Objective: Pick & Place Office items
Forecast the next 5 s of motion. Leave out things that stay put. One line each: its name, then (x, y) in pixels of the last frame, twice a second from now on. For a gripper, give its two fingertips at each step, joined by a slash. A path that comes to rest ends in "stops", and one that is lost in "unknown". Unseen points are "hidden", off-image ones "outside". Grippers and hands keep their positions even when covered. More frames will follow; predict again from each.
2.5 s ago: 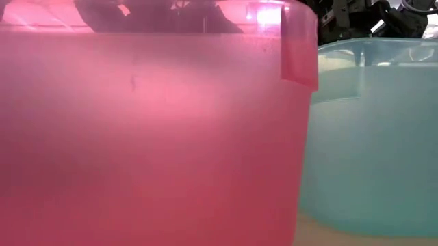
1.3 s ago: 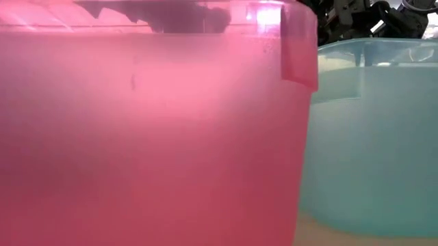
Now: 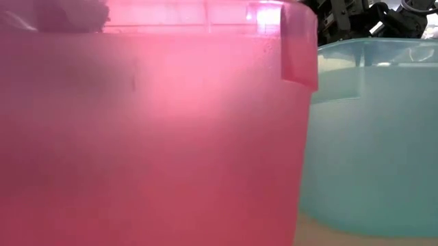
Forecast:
left gripper: (123, 85)/(82, 85) (127, 79)/(91, 81) (146, 66)/(119, 72) (169, 53)/(153, 62) (174, 51)/(160, 61) (174, 51)/(160, 61) (172, 51)/(159, 61) (172, 51)/(159, 61) (172, 51)/(159, 61) (178, 68)/(164, 75) (206, 71)/(193, 78)
right gripper: (277, 58)/(287, 68) (284, 60)/(296, 68) (306, 77)/(333, 82) (315, 85)/(425, 83) (315, 85)/(437, 79) (315, 84)/(437, 77) (312, 83)/(437, 76) (306, 86)/(437, 79) (302, 88)/(437, 82) (240, 85)/(281, 92) (225, 85)/(249, 92)

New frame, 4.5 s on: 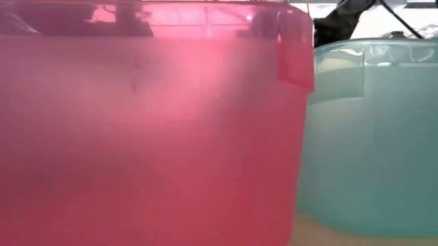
left gripper: (178, 68)/(164, 75) (206, 71)/(193, 78) (211, 70)/(198, 77) (221, 68)/(207, 75) (228, 68)/(214, 75) (223, 68)/(210, 75) (186, 76)/(165, 82) (140, 86)/(111, 91) (106, 97)/(70, 98) (114, 107)/(76, 107) (119, 93)/(85, 91)
right gripper: (240, 85)/(281, 92) (225, 85)/(249, 92) (222, 78)/(242, 85) (222, 72)/(240, 79) (222, 72)/(240, 79) (222, 72)/(240, 79) (236, 60)/(250, 67) (253, 46)/(263, 53) (266, 39)/(272, 46) stops

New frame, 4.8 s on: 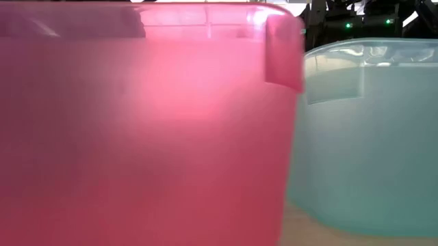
pink translucent plastic bin: (145, 125) (141, 126) (137, 127) stops
left gripper: (120, 103)/(82, 103) (119, 79)/(88, 73) (117, 56)/(94, 43) (112, 37)/(96, 22) (89, 33)/(81, 39) (80, 33)/(74, 45) (81, 35)/(74, 44) (80, 37)/(75, 43) stops
right gripper: (267, 40)/(272, 46) (267, 39)/(272, 46) (267, 39)/(272, 46) (273, 39)/(279, 46) (304, 40)/(309, 46) (319, 51)/(327, 58) (323, 57)/(333, 66) (329, 60)/(336, 68) (332, 62)/(337, 68) stops

